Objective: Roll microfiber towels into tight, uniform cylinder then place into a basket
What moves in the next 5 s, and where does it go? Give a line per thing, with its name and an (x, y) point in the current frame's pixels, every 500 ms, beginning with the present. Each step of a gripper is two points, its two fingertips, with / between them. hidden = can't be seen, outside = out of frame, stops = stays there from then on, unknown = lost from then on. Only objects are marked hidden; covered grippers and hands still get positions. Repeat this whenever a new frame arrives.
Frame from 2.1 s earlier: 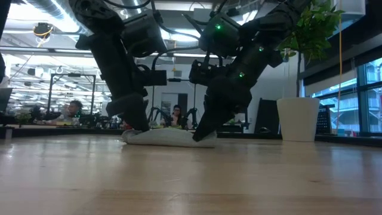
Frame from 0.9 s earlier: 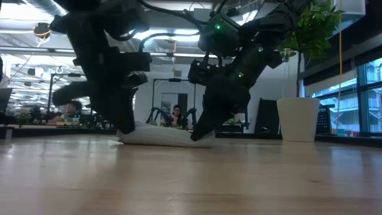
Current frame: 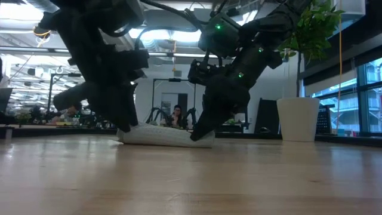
robot's left gripper: (135, 125)/(129, 130) (130, 142)/(125, 148) (127, 148)/(127, 148) (126, 148)/(126, 149) (126, 149)/(126, 149) (126, 149)/(126, 149) (126, 149)/(126, 149) (126, 149)/(126, 149) (125, 149)/(125, 149) (119, 148)/(119, 148) (98, 147)/(98, 147)
robot's right gripper: (198, 147)/(198, 146) (197, 146)/(197, 145) (193, 132)/(193, 131) (195, 121)/(193, 119) (195, 146)/(195, 140) (192, 141)/(192, 133) (185, 132)/(185, 124) (187, 146)/(186, 140) (191, 145)/(191, 142) (189, 148)/(189, 148) (189, 138)/(189, 139)

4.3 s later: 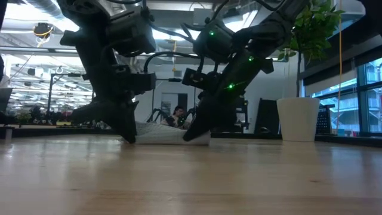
robot's left gripper: (125, 149)/(125, 149) (106, 148)/(106, 148) (96, 148)/(96, 148) (97, 148)/(97, 148) (102, 148)/(102, 148) (107, 148)/(107, 148) (112, 148)/(107, 147) (108, 139)/(108, 139) (120, 116)/(120, 116) (124, 117)/(124, 117) (140, 121)/(140, 121)
robot's right gripper: (190, 147)/(190, 146) (190, 144)/(189, 144) (182, 126)/(182, 128) (176, 119)/(177, 120) (189, 135)/(189, 136) (190, 131)/(190, 133) (191, 132)/(191, 134) (190, 132)/(190, 134) (190, 135)/(190, 136) (191, 147)/(191, 148) (190, 147)/(191, 149)

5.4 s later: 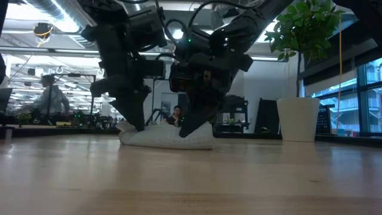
white microfiber towel: (166, 136) (168, 136) (169, 131) (166, 134) (165, 135) (165, 135) (166, 134) (167, 134) (167, 134) (171, 134) (175, 134)
robot's left gripper: (141, 132)/(141, 132) (134, 139)/(134, 139) (133, 140)/(133, 140) (131, 141)/(131, 141) (132, 140)/(132, 140) (134, 139)/(132, 141) (135, 139)/(133, 140) (136, 139)/(134, 140) (136, 139)/(134, 140) (137, 138)/(134, 140) (147, 135)/(145, 136)
robot's right gripper: (190, 147)/(190, 148) (188, 133)/(188, 134) (186, 119)/(187, 121) (189, 131)/(189, 132) (187, 137)/(188, 138) (187, 137)/(189, 140) (195, 126)/(197, 129) (222, 113)/(223, 112) (249, 123)/(249, 120) (253, 108)/(253, 107) (228, 98)/(229, 100)

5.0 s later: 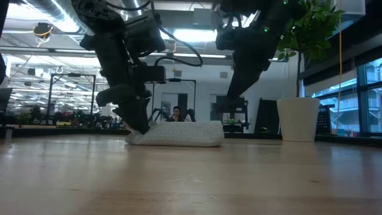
white microfiber towel: (175, 134) (176, 134) (177, 134) (177, 134) (178, 134) (180, 134) (182, 134) stops
robot's left gripper: (147, 135)/(145, 136) (148, 134)/(146, 136) (148, 134)/(147, 135) (149, 134)/(147, 135) (149, 133)/(148, 135) (152, 132)/(151, 133) (153, 132)/(152, 133) stops
robot's right gripper: (228, 98)/(229, 100) (218, 91)/(219, 94) (215, 89)/(215, 91) (203, 79)/(205, 83) (202, 102)/(203, 105) (196, 118)/(199, 116) (190, 126)/(193, 121) (190, 126)/(192, 121) (187, 137)/(188, 129) (186, 148)/(187, 139) (186, 148)/(187, 138)

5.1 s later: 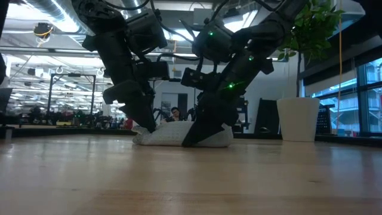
white microfiber towel: (183, 134) (183, 134) (184, 133) (184, 133) (184, 133) (184, 132) (196, 115) (252, 62) (343, 30) hidden hidden
robot's left gripper: (155, 131)/(153, 132) (155, 131)/(153, 132) (155, 131)/(153, 132) (155, 131)/(154, 132) (156, 130)/(155, 131) (154, 124)/(154, 125) (137, 85)/(136, 83) (134, 65)/(132, 63) (133, 54)/(128, 50) (132, 37)/(124, 31) (133, 30)/(124, 24)
robot's right gripper: (185, 148)/(187, 138) (187, 150)/(192, 144) (190, 149)/(192, 147) (190, 148)/(191, 148) (190, 148)/(191, 148) (190, 148)/(191, 148) (196, 124)/(196, 124) (249, 71)/(249, 72) (371, 33)/(365, 38) outside outside

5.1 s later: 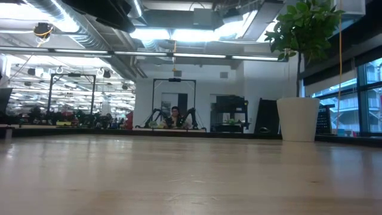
robot's left gripper: (133, 30)/(124, 24) (133, 30)/(124, 24) (131, 32)/(122, 26) (134, 29)/(126, 25) (126, 5)/(121, 1) (110, 1)/(110, 1) outside (106, 20)/(106, 20) (106, 49)/(106, 49) (107, 59)/(107, 59) (107, 62)/(107, 62)
robot's right gripper: outside outside outside outside outside/(315, 7) (297, 5)/(297, 5) outside (311, 14)/(311, 14) (308, 59)/(307, 59) (309, 54)/(309, 54) (339, 49)/(338, 49)

